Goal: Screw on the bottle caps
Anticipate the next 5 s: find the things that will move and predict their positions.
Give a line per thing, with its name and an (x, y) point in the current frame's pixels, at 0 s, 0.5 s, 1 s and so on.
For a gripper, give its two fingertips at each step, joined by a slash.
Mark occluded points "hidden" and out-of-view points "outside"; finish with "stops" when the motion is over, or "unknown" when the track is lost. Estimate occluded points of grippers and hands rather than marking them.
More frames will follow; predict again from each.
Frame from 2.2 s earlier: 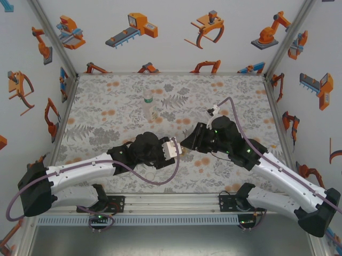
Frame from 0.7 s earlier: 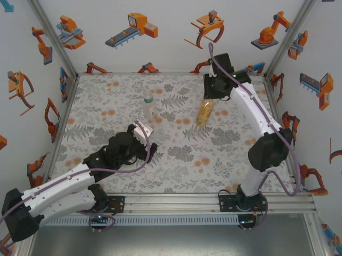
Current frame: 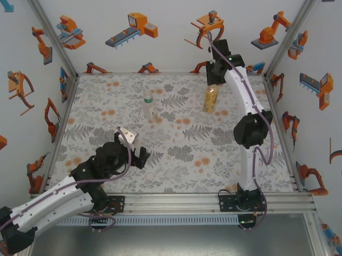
bottle with green liquid: hidden hidden hidden (123, 158) (125, 159) (128, 159) (130, 159) hidden hidden (133, 130) (137, 137)
robot's left gripper: (136, 137)/(150, 146) (135, 138)/(150, 147) (125, 137)/(142, 143) (114, 141)/(132, 142) (122, 145)/(139, 144) (127, 152)/(142, 152) (129, 153)/(140, 151) (125, 150)/(135, 148) (120, 134)/(130, 133) (133, 128)/(142, 132) (137, 134)/(144, 141)
robot's right gripper: (209, 76)/(215, 75) (207, 77)/(216, 76) (207, 75)/(217, 75) (211, 74)/(221, 74) (214, 85)/(224, 85) (214, 99)/(224, 99) (214, 107)/(224, 108) (208, 111)/(217, 111) (210, 132)/(220, 132) (211, 147)/(220, 147) (207, 152)/(216, 152)

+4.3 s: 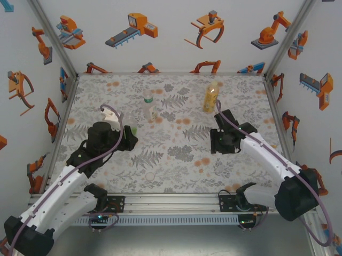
bottle with green liquid: (131, 127) (135, 134) (139, 141) (142, 143) (146, 146) (149, 149) (149, 149) (150, 149) (151, 149) (154, 153) (159, 156)
white bottle cap: (220, 167) (220, 167) (220, 167) hidden hidden hidden hidden hidden hidden hidden (181, 153)
robot's left gripper: (127, 128)/(136, 130) (136, 131)/(144, 137) (139, 137)/(146, 145) (141, 140)/(148, 148) (146, 142)/(151, 150) (150, 145)/(154, 154) (151, 145)/(155, 154) (151, 145)/(155, 154) (152, 146)/(156, 155) (154, 147)/(158, 157) (161, 153)/(163, 163)
robot's right gripper: (212, 143)/(221, 144) (208, 150)/(217, 150) (205, 153)/(214, 153) (209, 154)/(218, 154) (213, 158)/(222, 159) (218, 161)/(227, 163) (219, 159)/(227, 161) (219, 158)/(226, 160) (209, 155)/(215, 156) (184, 146)/(187, 142) (177, 153)/(176, 146)

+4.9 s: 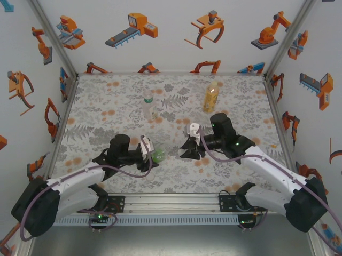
bottle with green liquid: (159, 155) (160, 157) (161, 160) (162, 162) (162, 162) (162, 163) (162, 165) stops
white bottle cap: (182, 153) (179, 154) (176, 155) (173, 156) (173, 156) (173, 158) (173, 159) stops
robot's left gripper: (160, 152)/(162, 161) (164, 157)/(165, 167) (164, 159)/(165, 169) (164, 159)/(165, 169) (164, 159)/(164, 169) (165, 161)/(164, 171) stops
robot's right gripper: (178, 152)/(178, 145) (174, 154)/(173, 147) (171, 157)/(170, 149) (171, 157)/(169, 150) (172, 157)/(170, 150) (173, 160)/(170, 152) (173, 161)/(170, 154) (171, 163)/(168, 156) (171, 164)/(168, 157) (171, 165)/(168, 157) (167, 159)/(167, 152)

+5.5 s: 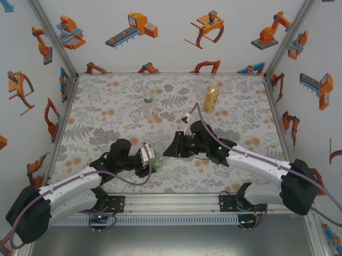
white bottle cap: (164, 155) (164, 153) (168, 155) (171, 156) (171, 157) (170, 158) (167, 157) (165, 155) (168, 154) (170, 155) (170, 156)
robot's right gripper: (165, 145)/(170, 145) (167, 142)/(172, 145) (168, 149)/(174, 139) (170, 164)/(167, 152) (168, 163)/(165, 154) (167, 162)/(165, 155) (163, 151)/(166, 146) (165, 144)/(169, 147) (164, 141)/(170, 139) (169, 160)/(167, 150) (167, 164)/(163, 153)

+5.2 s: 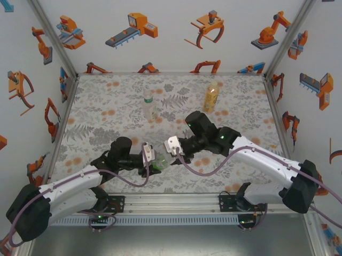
bottle with green liquid: (161, 162) (161, 162) (160, 161) (159, 161) (160, 158) (172, 145) (183, 131) (186, 122) (188, 114) (189, 106) hidden
white bottle cap: (170, 157) (169, 157) (167, 156) (165, 155) (164, 154) hidden hidden hidden hidden hidden hidden
robot's left gripper: (163, 159)/(164, 169) (163, 159)/(164, 170) (161, 158)/(162, 168) (160, 159)/(161, 169) (159, 157)/(161, 168) (161, 153)/(163, 167) (161, 152)/(163, 167) (160, 151)/(163, 164) (158, 148)/(162, 161) (153, 142)/(158, 153) (141, 136)/(150, 147)
robot's right gripper: (166, 164)/(163, 154) (165, 162)/(162, 155) (163, 149)/(166, 145) (166, 145)/(170, 147) (165, 143)/(170, 145) (172, 139)/(178, 139) (184, 115)/(190, 115) (188, 95)/(193, 94) (186, 88)/(192, 87) (186, 88)/(193, 87) (184, 85)/(193, 83)

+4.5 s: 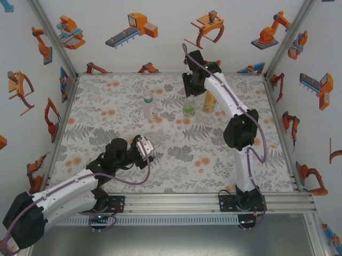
clear bottle with green label: (150, 106) (150, 106) (150, 106) (150, 106) (150, 106) (150, 105) (150, 105) (150, 104) (150, 108) (148, 119) (143, 134)
robot's left gripper: (153, 142)/(159, 154) (141, 136)/(151, 147) (131, 133)/(145, 144) (118, 131)/(136, 141) (107, 137)/(127, 144) (107, 139)/(127, 145) (109, 140)/(128, 147) (109, 140)/(128, 147) (109, 140)/(128, 147) (121, 139)/(137, 151) (132, 142)/(144, 158)
robot's right gripper: (186, 88)/(193, 87) (184, 85)/(193, 83) (170, 96)/(182, 92) (157, 108)/(168, 101) (149, 107)/(159, 98) (145, 109)/(155, 100) (143, 104)/(153, 96) (144, 102)/(151, 96) (145, 105)/(151, 100) (145, 115)/(149, 108) (139, 138)/(138, 129)

